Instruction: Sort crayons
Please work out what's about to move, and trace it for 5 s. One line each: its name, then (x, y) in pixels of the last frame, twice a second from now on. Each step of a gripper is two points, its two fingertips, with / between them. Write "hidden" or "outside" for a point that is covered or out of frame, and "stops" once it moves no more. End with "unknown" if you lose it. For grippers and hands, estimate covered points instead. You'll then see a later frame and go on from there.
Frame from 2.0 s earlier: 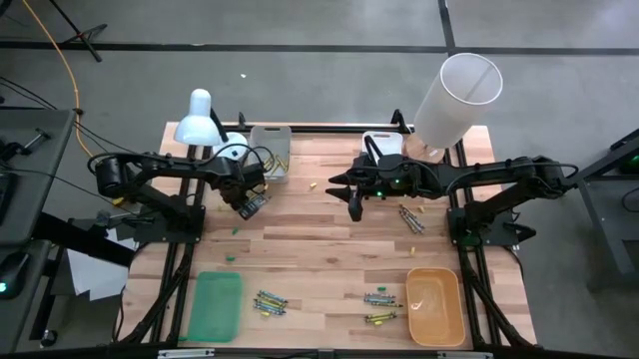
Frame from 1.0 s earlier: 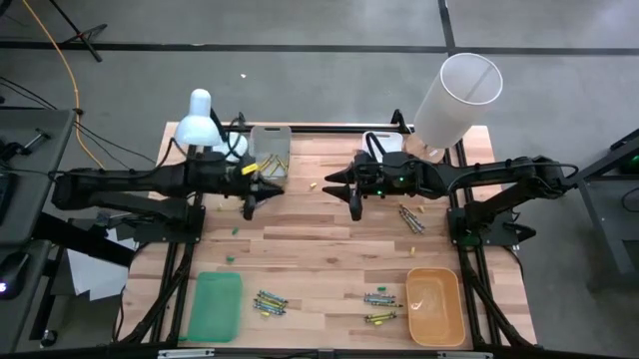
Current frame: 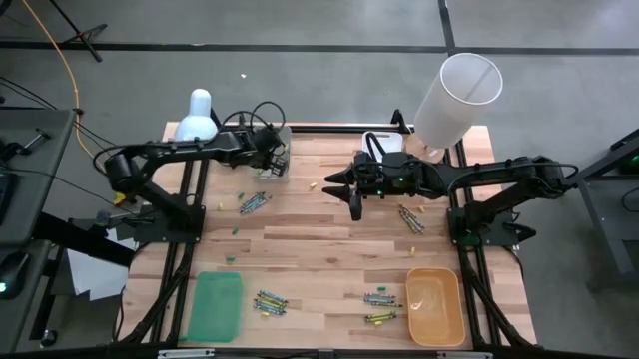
yellow crayon: (407, 211) (407, 211) (407, 211) (407, 211) hidden (407, 211) (407, 211) (407, 211) hidden (328, 190) (315, 191)
robot's left gripper: (267, 160)/(267, 160) (263, 161)/(270, 163) (294, 158)/(298, 165) (294, 180)/(296, 191) (292, 178)/(294, 188) (292, 178)/(294, 188) (292, 178)/(294, 187) (291, 176)/(293, 185) (275, 162)/(278, 172) (306, 190)/(307, 200) (314, 190)/(313, 200)
robot's right gripper: (323, 189)/(325, 180) (323, 189)/(325, 180) (323, 189)/(325, 180) (329, 191)/(331, 182) (401, 213)/(408, 208) (400, 204)/(408, 200) (399, 207)/(406, 201) (404, 205)/(404, 204) (373, 187)/(373, 187) (321, 183)/(321, 183) (313, 181)/(313, 181)

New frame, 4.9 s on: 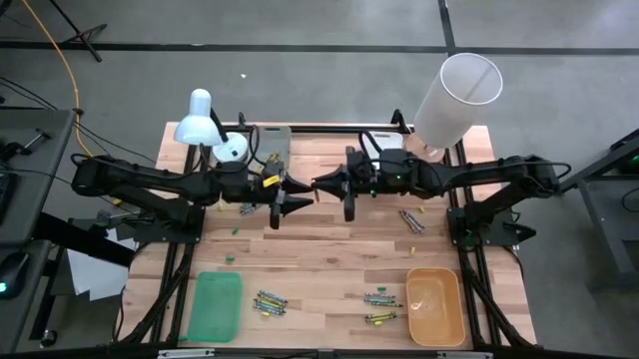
yellow crayon: (316, 191) (313, 188) (313, 187) hidden hidden hidden hidden hidden (272, 165) stops
robot's left gripper: (313, 191)/(313, 201) (320, 186)/(320, 197) (321, 191)/(321, 192) (283, 168)/(283, 168) (269, 156)/(269, 156) (271, 161)/(272, 162) (270, 157)/(278, 159) (286, 163)/(287, 173) (277, 158)/(279, 171) stops
robot's right gripper: (313, 182)/(313, 182) (311, 179)/(311, 179) (311, 180)/(311, 179) (333, 154)/(338, 143) (339, 150)/(345, 140) (339, 150)/(345, 140) (339, 152)/(346, 142) (336, 163)/(341, 152) (335, 168)/(339, 156) (338, 176)/(340, 165) (341, 181)/(344, 171)

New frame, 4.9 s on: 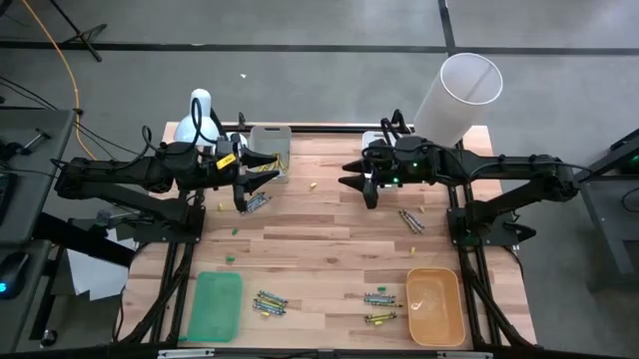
green crayon: (408, 222) (408, 222) (408, 222) (408, 222) (408, 222) hidden hidden hidden hidden hidden (222, 292)
robot's left gripper: (277, 159)/(279, 171) (277, 160)/(280, 172) (277, 160)/(279, 172) (277, 160)/(279, 172) (277, 160)/(279, 171) (270, 156)/(272, 167) (261, 150)/(263, 162) (260, 146)/(263, 158) (263, 148)/(266, 159) stops
robot's right gripper: (340, 179)/(343, 169) (342, 182)/(345, 172) (395, 223)/(404, 217) (402, 227)/(412, 223) (401, 229)/(408, 226) (393, 223)/(393, 223) (335, 197)/(335, 197) (315, 227)/(315, 227) (255, 268)/(255, 268) (226, 282)/(226, 281) (229, 288)/(229, 279)

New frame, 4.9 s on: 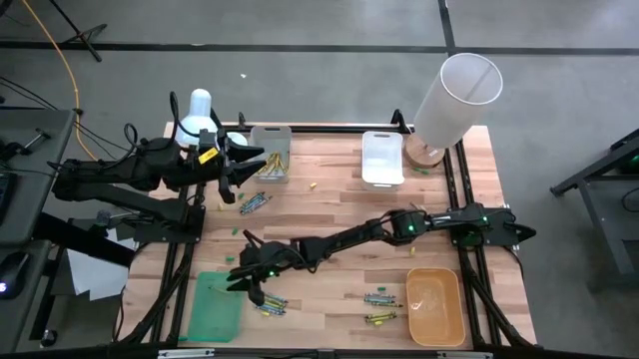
robot's left gripper: (264, 150)/(266, 161) (250, 155)/(249, 165) (252, 165)/(251, 176) (285, 182)/(284, 194) (294, 186)/(295, 196) (289, 202)/(290, 211) (265, 285)/(261, 295) (271, 302)/(268, 310) (269, 298)/(266, 305) (274, 293)/(271, 300) (273, 288)/(271, 296)
robot's right gripper: (228, 288)/(228, 280) (267, 261)/(266, 253) (329, 254)/(329, 249) (349, 230)/(350, 225) (347, 226)/(348, 221) (346, 212)/(348, 208) (347, 213)/(348, 209) (351, 217)/(352, 213) stops

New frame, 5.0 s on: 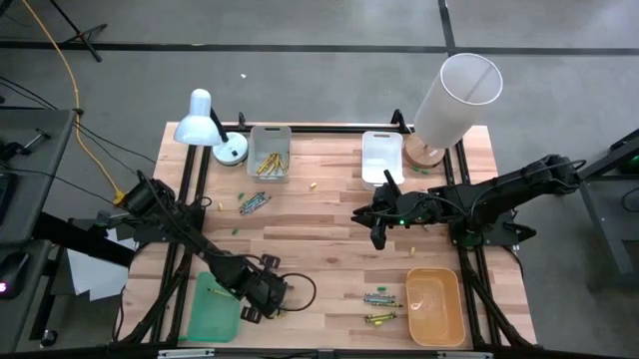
blue crayon: hidden hidden (289, 264) (294, 253) (300, 242) (305, 234) (309, 227) (313, 220) (316, 212) (320, 205) (325, 200)
robot's left gripper: (273, 288)/(271, 296) (275, 290)/(273, 298) (276, 294)/(273, 301) (277, 291)/(274, 299) (277, 289)/(274, 297) (280, 283)/(278, 291) (285, 272)/(284, 280) (281, 270)/(280, 275) (285, 260)/(285, 260) (285, 231)/(285, 231) (218, 284)/(218, 284)

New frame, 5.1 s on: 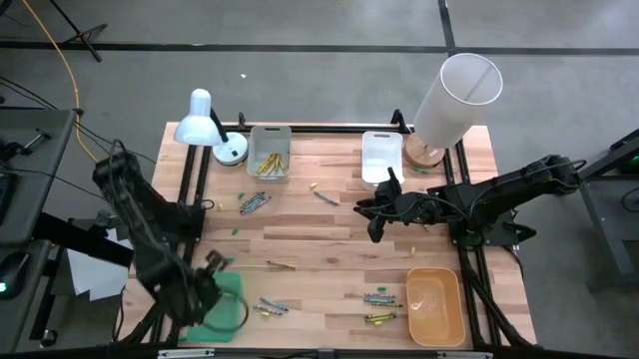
yellow crayon: (281, 264) (284, 256) (286, 247) (288, 239) (289, 233) (290, 232) hidden hidden hidden hidden hidden
robot's left gripper: (210, 288)/(210, 288) (216, 311)/(216, 311) (216, 308)/(216, 308) (217, 310)/(217, 310) (226, 307)/(219, 312) (265, 258)/(259, 269) (298, 225)/(297, 234) (294, 226)/(293, 234) (293, 229)/(292, 237) (286, 234)/(286, 234) (297, 220)/(297, 220)

